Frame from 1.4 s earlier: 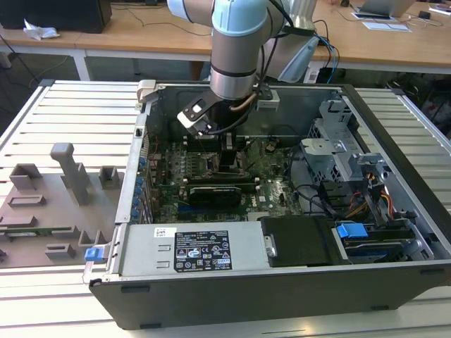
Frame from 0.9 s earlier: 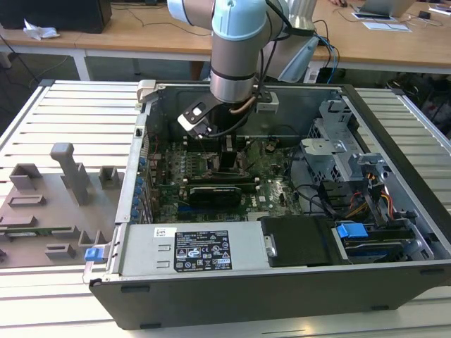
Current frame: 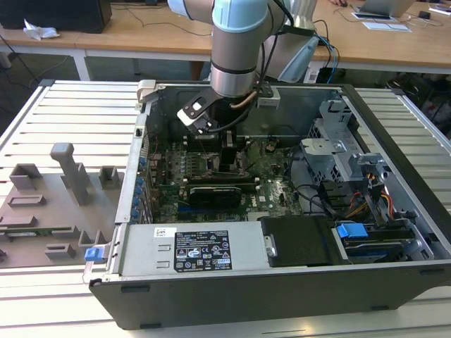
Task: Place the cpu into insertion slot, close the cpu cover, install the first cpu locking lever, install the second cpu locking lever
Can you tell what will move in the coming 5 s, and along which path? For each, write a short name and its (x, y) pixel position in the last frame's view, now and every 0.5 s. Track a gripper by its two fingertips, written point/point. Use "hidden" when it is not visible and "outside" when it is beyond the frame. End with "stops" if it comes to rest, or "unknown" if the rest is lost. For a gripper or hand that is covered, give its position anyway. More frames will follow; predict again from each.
gripper: (224, 169)/(223, 153) (225, 164)/(223, 149) (224, 156)/(224, 149) (224, 149)/(224, 149) (224, 148)/(224, 148) (225, 145)/(225, 145) (225, 141)/(225, 140) (225, 136)/(225, 136) (226, 133)/(226, 133) (226, 129)/(226, 129) (227, 123)/(227, 123)

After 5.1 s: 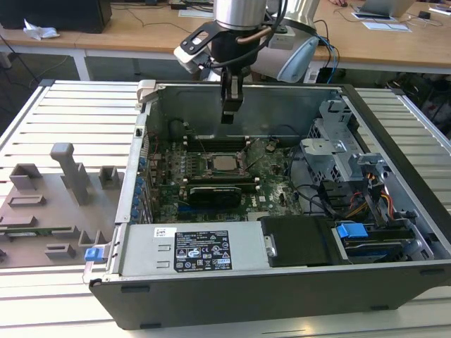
gripper: (227, 123)/(227, 123) (227, 123)/(227, 122) (227, 123)/(227, 122) (227, 122)/(227, 122) (231, 123)/(230, 122) (237, 123)/(237, 123) (245, 123)/(245, 123) (252, 123)/(252, 123) (257, 123)/(257, 123) (261, 123)/(261, 123) (263, 124)/(262, 124)

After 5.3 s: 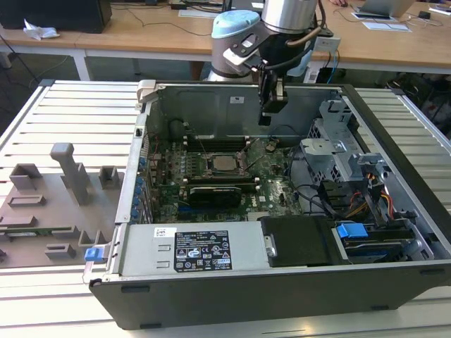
gripper: (262, 125)/(262, 125) (262, 129)/(262, 129) (269, 131)/(269, 131) (273, 131)/(273, 131) (276, 132)/(276, 131) (277, 132)/(277, 132) (277, 134)/(277, 134) (276, 136)/(276, 136) (276, 137)/(276, 137) stops

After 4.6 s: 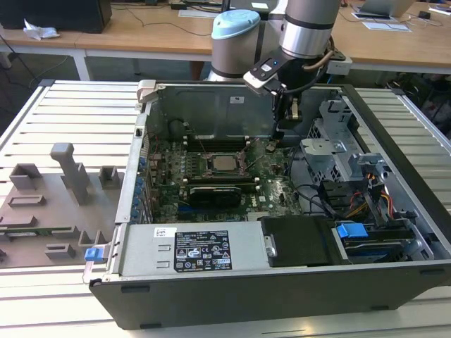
gripper: (276, 139)/(276, 139) (276, 140)/(276, 140) (276, 141)/(276, 141) (276, 142)/(276, 142) (276, 143)/(276, 143) (275, 145)/(275, 145) (274, 148)/(274, 148) (272, 150)/(272, 149) (270, 150)/(270, 150) (269, 151)/(269, 151) (266, 151)/(266, 151)

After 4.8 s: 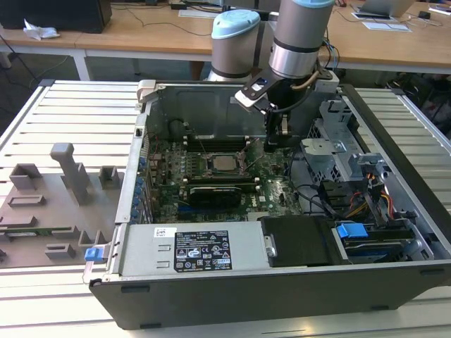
metal CPU socket cover: (252, 154) (251, 154) (248, 153) (246, 153) (244, 152) (242, 152) (237, 154) (229, 159) (225, 162) stops
gripper: (267, 151)/(267, 151) (265, 151)/(265, 151) (261, 151)/(261, 151) (259, 151)/(259, 151) (257, 152)/(257, 151) (253, 152)/(253, 151) (249, 152)/(249, 151) (246, 152)/(246, 151) (245, 152)/(245, 151) (243, 152)/(243, 152) (241, 152)/(241, 152)

